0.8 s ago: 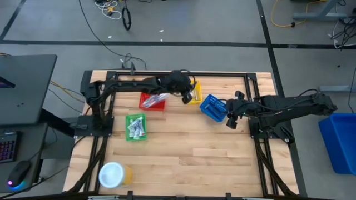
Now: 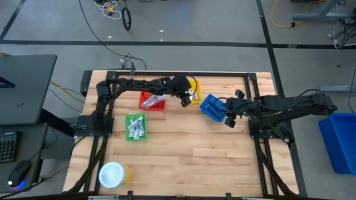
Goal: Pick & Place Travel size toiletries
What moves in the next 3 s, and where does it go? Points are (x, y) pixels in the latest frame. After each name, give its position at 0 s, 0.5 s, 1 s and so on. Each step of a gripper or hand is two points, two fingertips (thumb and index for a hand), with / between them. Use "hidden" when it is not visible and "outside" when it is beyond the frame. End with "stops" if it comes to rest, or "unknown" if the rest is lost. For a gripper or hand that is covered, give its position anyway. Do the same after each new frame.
human hand: outside outside outside outside (7, 166)/(13, 170) (19, 166)/(26, 170) (19, 166)/(26, 171)
robot's left gripper: (188, 91)/(191, 96) (173, 82)/(175, 87) (148, 85)/(150, 90) (138, 90)/(139, 95) (135, 94)/(137, 98) (139, 100)/(141, 104) (139, 100)/(141, 104)
robot's right gripper: (221, 109)/(222, 105) (225, 107)/(226, 102) (227, 109)/(228, 104) (230, 110)/(231, 105) (225, 112)/(226, 108) stops

